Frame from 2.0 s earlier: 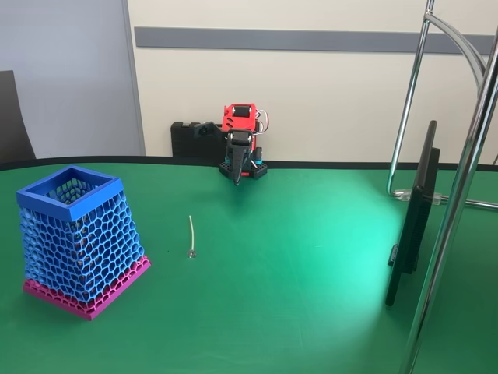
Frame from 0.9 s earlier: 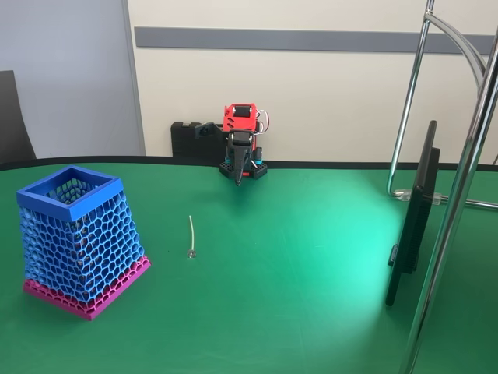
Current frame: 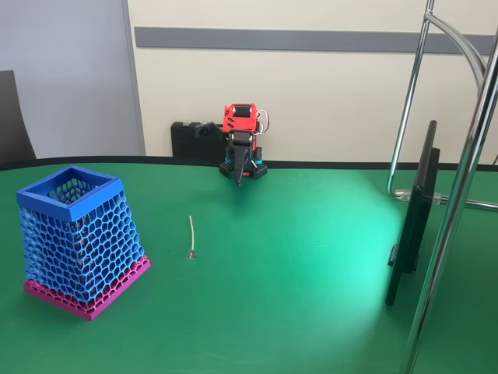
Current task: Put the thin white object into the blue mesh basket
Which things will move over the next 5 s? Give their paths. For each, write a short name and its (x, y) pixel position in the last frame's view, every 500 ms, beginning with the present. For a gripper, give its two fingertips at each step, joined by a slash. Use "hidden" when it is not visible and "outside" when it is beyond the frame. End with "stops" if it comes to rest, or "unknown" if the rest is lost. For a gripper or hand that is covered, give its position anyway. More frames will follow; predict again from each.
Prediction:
gripper: (238, 187)/(238, 187) (239, 187)/(239, 187) (248, 179)/(248, 179) (239, 174)/(239, 174) (211, 188)/(211, 188) (195, 213)/(195, 213) (197, 228)/(197, 228) (191, 238)/(193, 238) (188, 243)/(193, 243) (187, 247)/(192, 247) (186, 250)/(191, 251)

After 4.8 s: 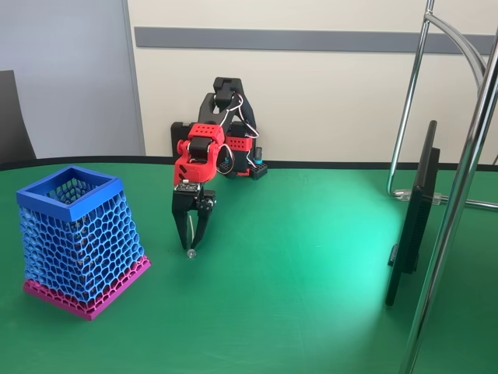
gripper: (186, 249)/(192, 250) (188, 252)/(193, 253) (189, 253)/(190, 253) (188, 251)/(188, 251) (196, 242)/(197, 242) (198, 241)/(203, 241) (190, 240)/(196, 241) (189, 245)/(195, 246) (188, 250)/(195, 250) (188, 251)/(193, 251) (188, 251)/(191, 252)

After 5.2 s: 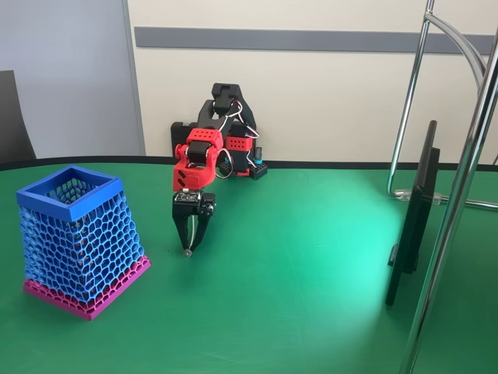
white wick with metal tab: (192, 237) (200, 231) (199, 203) (187, 160) (152, 122) (119, 118) (93, 128) (88, 166) (99, 195) (83, 217) (73, 230)
gripper: (188, 251)/(191, 252) (197, 242)/(199, 242) (198, 207)/(201, 207) (176, 131)/(179, 131) (143, 92)/(146, 92) (103, 70)/(105, 70) (80, 97)/(83, 98) (70, 146)/(72, 147) (112, 175)/(118, 176) (170, 185)/(179, 186) (219, 187)/(220, 187)

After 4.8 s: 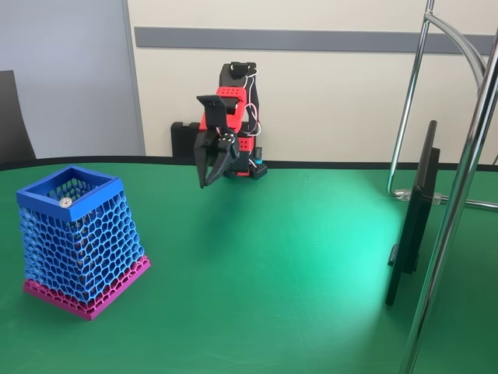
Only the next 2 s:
gripper: (205, 188)/(205, 188) (236, 188)/(236, 188) (243, 186)/(244, 186) stops

